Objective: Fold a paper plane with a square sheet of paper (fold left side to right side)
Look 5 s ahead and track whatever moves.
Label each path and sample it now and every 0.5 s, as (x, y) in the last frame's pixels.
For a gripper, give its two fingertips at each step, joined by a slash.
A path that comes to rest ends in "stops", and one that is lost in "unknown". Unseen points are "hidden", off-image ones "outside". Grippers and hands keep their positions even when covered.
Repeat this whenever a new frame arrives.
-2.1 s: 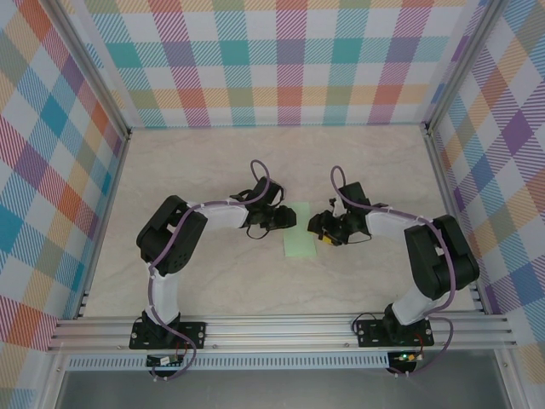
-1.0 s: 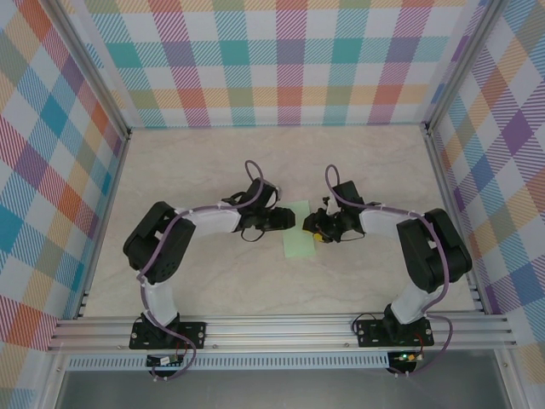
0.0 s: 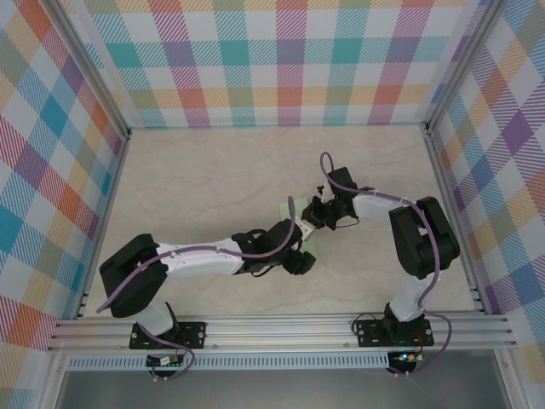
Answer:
robot's left gripper: (294, 245)/(310, 259) (296, 236)/(313, 250) (303, 244)/(304, 245) (303, 250)/(303, 250) (297, 240)/(297, 240) (290, 238)/(290, 238) (291, 236)/(291, 236) (288, 235)/(288, 235) (292, 235)/(292, 235) (285, 238)/(285, 238) (282, 239)/(282, 239)
robot's right gripper: (301, 222)/(301, 222) (301, 222)/(302, 222) (301, 222)/(306, 225) (310, 195)/(321, 201) (328, 225)/(331, 227) (312, 249)/(314, 250) stops

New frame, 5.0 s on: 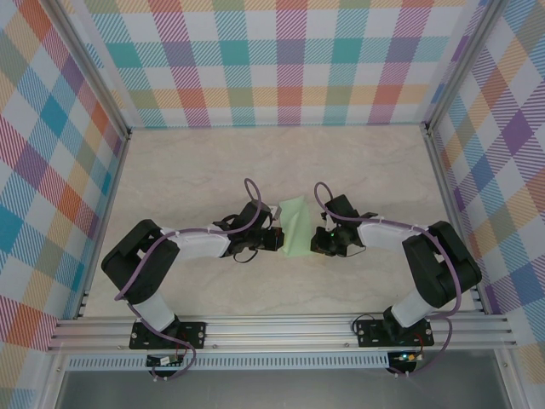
robot's right gripper: (312, 249)/(314, 250) (310, 242)/(312, 242) (308, 246)/(310, 247) (309, 249)/(311, 249) (309, 249)/(311, 249) (309, 249)/(311, 249) (309, 249)/(311, 249) (308, 249)/(311, 249) (297, 232)/(299, 233) (290, 229)/(292, 230) (291, 232)/(293, 233)

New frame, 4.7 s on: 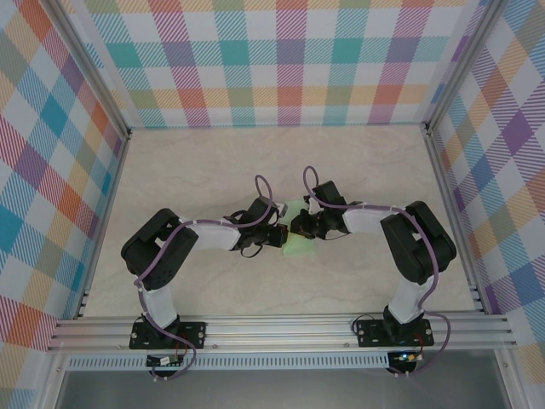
robot's left gripper: (285, 235)/(285, 235) (285, 235)/(285, 235) (284, 236)/(286, 236) (285, 227)/(291, 228) (292, 245)/(296, 246) (289, 248)/(293, 249) stops
robot's right gripper: (290, 231)/(292, 232) (293, 233)/(295, 234) (296, 235)/(298, 236) (296, 235)/(298, 236) (296, 235)/(298, 236) (296, 235)/(298, 236) (297, 235)/(299, 236) (293, 238)/(294, 239) (294, 240)/(296, 240) (305, 226)/(307, 226) (311, 217)/(313, 217)

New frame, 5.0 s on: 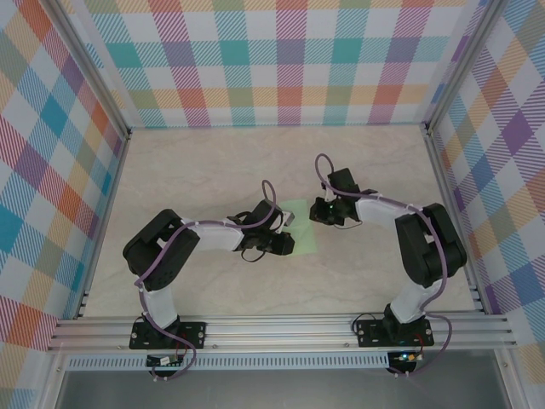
robot's left gripper: (290, 248)/(292, 248) (290, 248)/(292, 248) (290, 246)/(292, 247) (291, 246)/(293, 247) (291, 246)/(293, 247) (292, 246)/(296, 246) (298, 247)/(301, 248) (295, 247)/(298, 248) (289, 249)/(291, 249) (284, 253)/(285, 253) (277, 241)/(285, 240)
robot's right gripper: (311, 217)/(313, 217) (295, 236)/(296, 236) (299, 234)/(301, 234) (311, 225)/(313, 225) (308, 217)/(310, 218) (303, 229)/(305, 229) (303, 229)/(305, 229) (304, 229)/(306, 229) (304, 229)/(306, 229) (304, 229)/(306, 229) (306, 213)/(321, 216)

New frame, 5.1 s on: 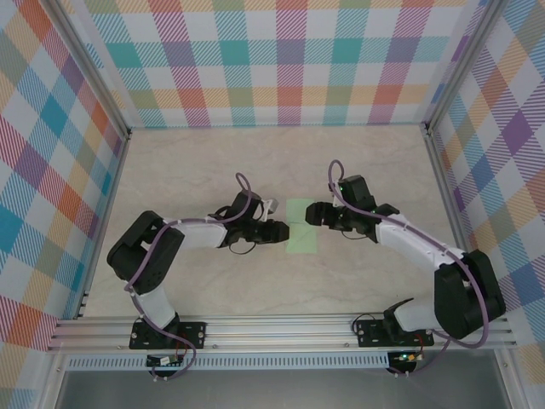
light green paper: (301, 226) (301, 225) (301, 225) (301, 224) (296, 193) (291, 176) (286, 180) (296, 202) (290, 215) (283, 229) (280, 234)
robot's left gripper: (281, 236)/(289, 235) (289, 229)/(290, 229) (285, 230)/(286, 230) (280, 228)/(284, 227) (260, 208)/(274, 203) (274, 191)/(280, 194) (280, 194)/(282, 194) (286, 214)/(287, 214) (263, 225)/(263, 225) (275, 235)/(276, 235) (284, 237)/(302, 242)
robot's right gripper: (308, 216)/(326, 219) (306, 234)/(329, 240) (294, 228)/(314, 236) (293, 223)/(299, 226) (300, 193)/(301, 193) (289, 184)/(290, 184) (286, 186)/(288, 187) (324, 198)/(352, 197) (368, 211)/(404, 215) (374, 217)/(411, 221) (378, 220)/(416, 224)

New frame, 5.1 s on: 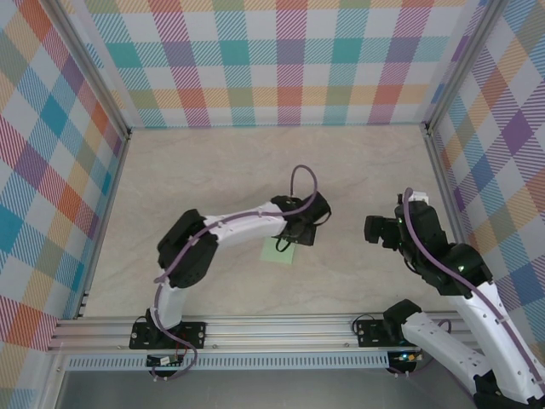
robot's left gripper: (283, 231)/(304, 235) (248, 232)/(267, 225) (259, 232)/(274, 224) (261, 232)/(276, 224) (267, 233)/(278, 227) (271, 233)/(275, 231) (275, 236)/(275, 236) (276, 235)/(276, 235) (275, 236)/(275, 236) (264, 236)/(274, 232) (274, 216)/(279, 214)
robot's right gripper: (373, 220)/(411, 223) (300, 224)/(319, 227) (278, 205)/(295, 209) (282, 215)/(298, 217) (282, 215)/(298, 216) (280, 213)/(299, 214) (287, 225)/(308, 217) (271, 272)/(286, 249) (271, 259)/(275, 250) (275, 256)/(275, 255) (276, 257)/(276, 257)

